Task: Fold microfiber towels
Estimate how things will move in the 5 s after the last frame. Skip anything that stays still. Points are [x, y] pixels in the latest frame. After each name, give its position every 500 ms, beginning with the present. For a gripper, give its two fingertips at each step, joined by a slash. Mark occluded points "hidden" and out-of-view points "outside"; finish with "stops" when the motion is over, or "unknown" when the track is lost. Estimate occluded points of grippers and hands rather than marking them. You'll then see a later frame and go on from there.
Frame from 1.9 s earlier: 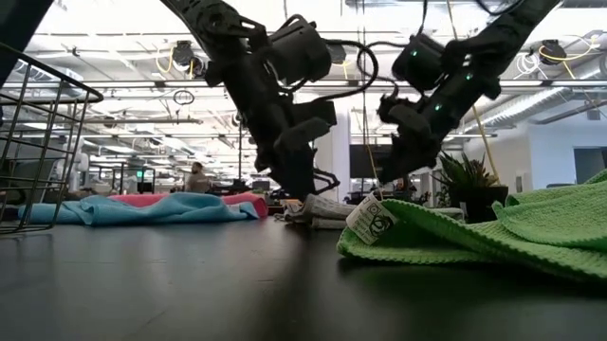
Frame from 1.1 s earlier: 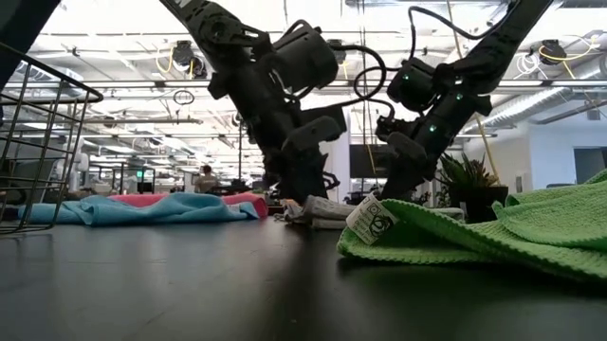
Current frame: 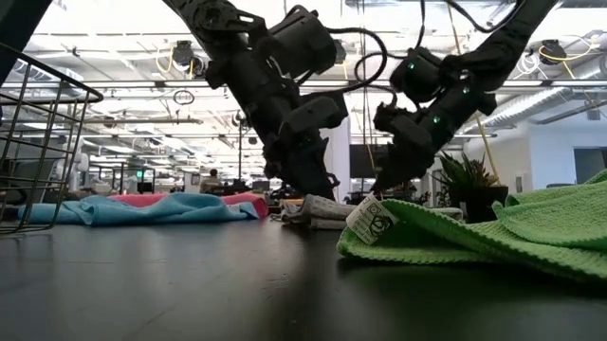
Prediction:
robot's left gripper: [332, 206]/[332, 206] [333, 206]/[334, 206] [307, 224]/[307, 224] [302, 229]/[303, 230] [325, 194]/[326, 194] [314, 179]/[321, 175] [295, 189]/[312, 179] [285, 200]/[305, 190] [295, 206]/[314, 195] [292, 214]/[311, 204] [301, 216]/[319, 205]
robot's right gripper: [374, 194]/[374, 194] [386, 219]/[386, 219] [379, 217]/[379, 217] [387, 218]/[387, 218] [378, 174]/[378, 174] [427, 151]/[427, 155] [435, 183]/[439, 195] [432, 192]/[437, 204] [428, 208]/[436, 219] [418, 211]/[431, 226] [413, 209]/[425, 224]

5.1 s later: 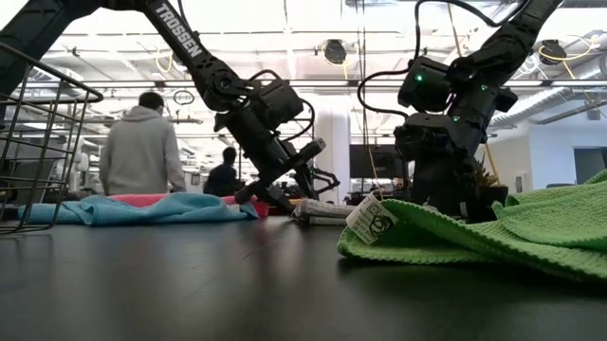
grey microfiber towel: [368, 214] [368, 214] [368, 211] [368, 211] [368, 211] [368, 211] [368, 211] [358, 210] [341, 199] [344, 136] [345, 86]
robot's left gripper: [300, 216]/[318, 205] [301, 216]/[317, 207] [314, 209]/[315, 208] [307, 213]/[312, 211] [301, 215]/[320, 204] [307, 211]/[323, 201] [300, 180]/[314, 170] [295, 168]/[309, 159] [288, 118]/[302, 107] [279, 60]/[290, 47] [274, 7]/[284, 1]
robot's right gripper: [411, 208]/[424, 224] [413, 217]/[423, 228] [419, 223]/[419, 224] [419, 223]/[419, 223] [420, 222]/[420, 223] [419, 223]/[419, 223] [420, 223]/[420, 223] [417, 221]/[417, 222] [379, 170]/[380, 170] [364, 41]/[364, 41] [357, 3]/[357, 3]

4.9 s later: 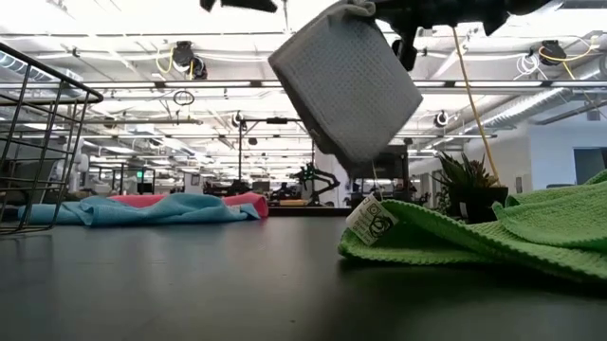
grey microfiber towel: [345, 85] [346, 87] [346, 88] [346, 84] [345, 79] [347, 77] [345, 73] [343, 69] [251, 36] [213, 1] [131, 7]
robot's left gripper: [278, 10]/[288, 0] [281, 2]/outside [290, 22]/[303, 14] [295, 49]/[315, 44] [296, 50]/[316, 46] [307, 59]/[322, 48] [318, 48]/[319, 47] [314, 43]/[314, 43] outside outside outside
robot's right gripper: [358, 6]/[358, 6] [355, 7]/[355, 7] [349, 17]/[349, 17] [348, 2]/[348, 2] [349, 1]/[349, 1] outside outside outside outside outside outside

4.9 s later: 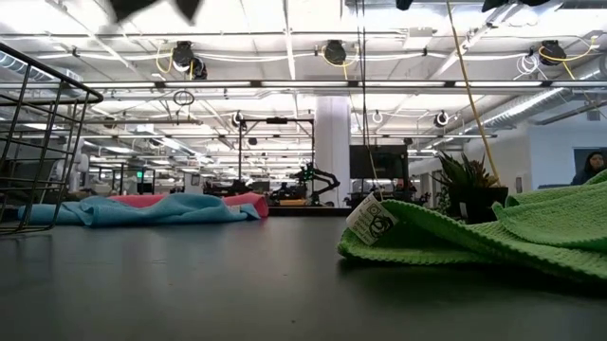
grey microfiber towel: [154, 0] [40, 33] hidden hidden hidden hidden hidden hidden [9, 159] [11, 184] [11, 194]

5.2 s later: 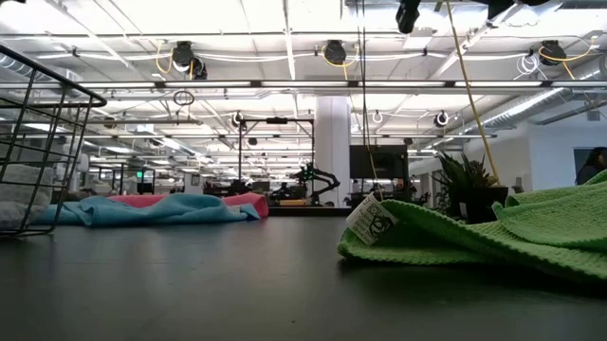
robot's left gripper: outside outside [116, 21]/[128, 11] [176, 6]/[192, 1] [165, 39]/[181, 36] [52, 1]/outside outside outside outside [142, 44]/[142, 44] [204, 86]/[206, 86]
robot's right gripper: outside outside outside outside [334, 13]/[334, 13] [337, 35]/[337, 35] [339, 44]/[339, 44] stops

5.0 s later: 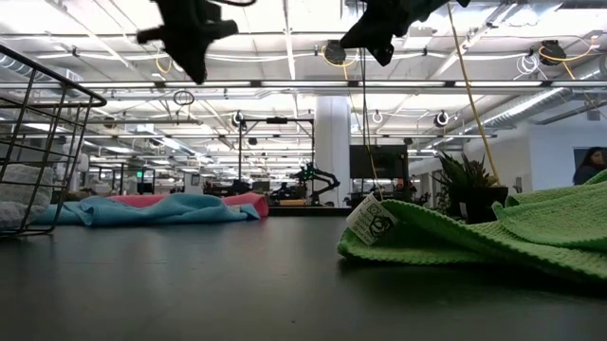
pink microfiber towel: [188, 205] [188, 205] [188, 205] [188, 205] [188, 205] [188, 205] [188, 205] [188, 205] [188, 205] [178, 188] [199, 173]
robot's left gripper: [204, 86]/[206, 86] [201, 108]/[203, 107] [173, 144]/[181, 145] [126, 165]/[139, 167] [124, 175]/[138, 178] [124, 177]/[134, 181] [145, 177]/[152, 182] [141, 184]/[148, 190] [141, 195]/[142, 197] [170, 148]/[170, 148] [212, 112]/[212, 112]
robot's right gripper: [340, 44]/[340, 44] [340, 44]/[340, 44] [340, 45]/[340, 45] [340, 46]/[340, 46] [341, 51]/[341, 51] stops

